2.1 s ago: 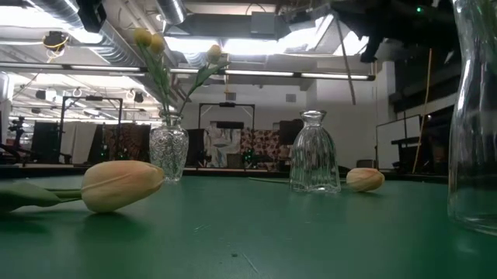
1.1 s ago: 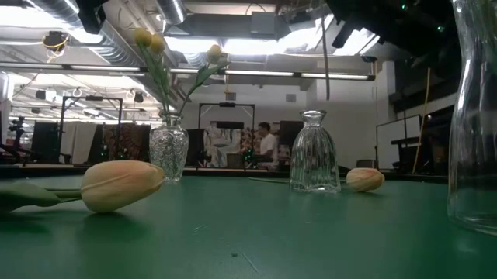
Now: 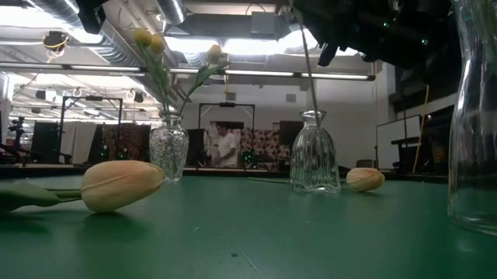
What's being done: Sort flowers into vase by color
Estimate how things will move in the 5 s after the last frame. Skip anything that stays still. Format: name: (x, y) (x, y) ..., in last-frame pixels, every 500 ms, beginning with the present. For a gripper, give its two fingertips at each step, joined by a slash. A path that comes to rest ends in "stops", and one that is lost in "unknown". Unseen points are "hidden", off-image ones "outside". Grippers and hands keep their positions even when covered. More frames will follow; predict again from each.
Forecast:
peach tulip with green stem: (303, 40) (284, 70) stops
robot's right gripper: (294, 2)/(293, 7) (286, 27)/(283, 41) (291, 49)/(290, 61) (316, 107)/(324, 112) (305, 153)/(313, 157) (304, 175)/(312, 178) (318, 184)/(327, 185) (316, 157)/(323, 159) (313, 157)/(317, 162) (327, 172)/(331, 173) (307, 150)/(310, 155)

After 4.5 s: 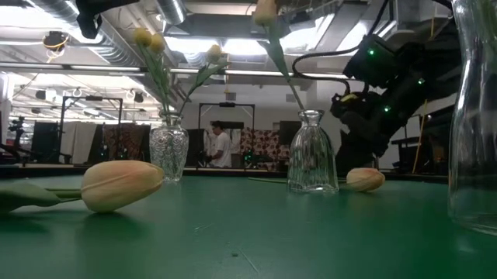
robot's right gripper: (327, 172)/(331, 173) (307, 150)/(310, 155) (293, 164)/(295, 169) (301, 185)/(306, 186) (321, 165)/(327, 164) (305, 158)/(310, 160) (306, 179)/(311, 180) (314, 183)/(315, 183) (317, 163)/(317, 163) (302, 166)/(308, 168) (307, 185)/(312, 184)

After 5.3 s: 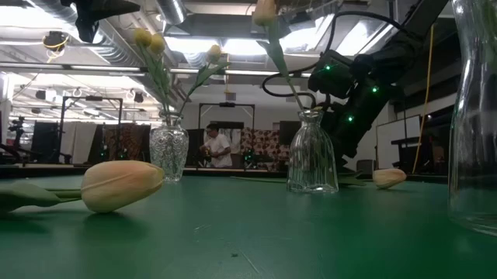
peach tulip with green stem: (342, 178) (348, 150) (358, 112) (368, 73) (378, 40) (383, 31) (376, 29) (369, 28) (363, 27) (354, 40) (350, 44)
robot's right gripper: (311, 185)/(311, 184) (323, 150)/(323, 150) (327, 80)/(327, 80) (357, 57)/(357, 56) (368, 39)/(368, 39) (384, 29)/(384, 29) (373, 37)/(373, 37) (366, 20)/(366, 20) (367, 20)/(367, 20) (356, 35)/(356, 35) (353, 37)/(352, 37)

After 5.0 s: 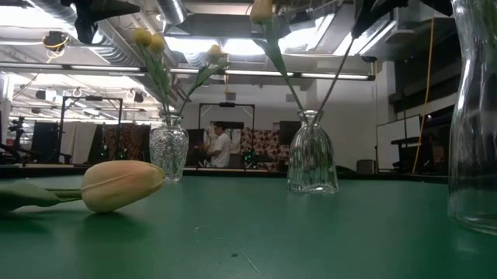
peach tulip with green stem: (350, 44) (354, 49) (350, 47) (346, 54) (336, 71) (329, 78) (322, 84) stops
peach tulip with green stem: (74, 191) (74, 191) (74, 191) (74, 191) (74, 191) (74, 191) (74, 191) (74, 191) (74, 191) (74, 191) (113, 132)
robot's left gripper: (141, 9)/outside (141, 9)/outside (141, 9)/outside (141, 9)/outside (141, 9)/outside (143, 12)/outside (127, 41)/(119, 20) (5, 72)/outside outside outside outside
robot's right gripper: (353, 37)/(352, 37) (358, 41)/(357, 41) (355, 39)/(354, 39) (357, 41)/(344, 34) (355, 36)/(340, 26) (359, 16)/(347, 6) outside outside outside outside outside

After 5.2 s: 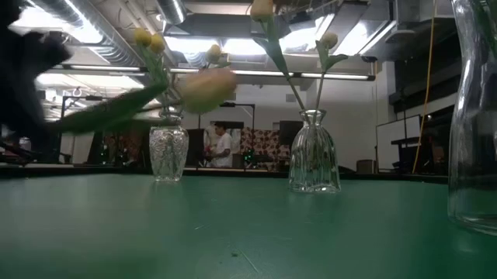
robot's left gripper: (51, 148)/(51, 148) outside outside outside outside outside outside outside outside outside outside

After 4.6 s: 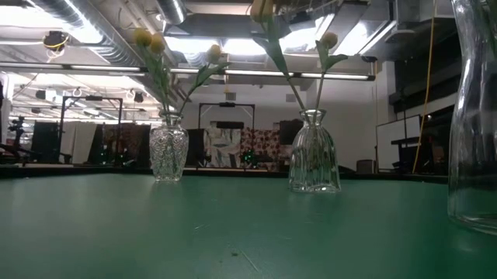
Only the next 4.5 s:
peach tulip with green stem: hidden hidden hidden hidden hidden (326, 27) (325, 40) (323, 53) (324, 63) (326, 68)
robot's right gripper: outside outside outside outside (326, 7)/(326, 7) (322, 22)/(322, 22) (323, 36)/(323, 36) (316, 53)/(316, 54) (319, 62)/(316, 69) (330, 58)/(326, 68)

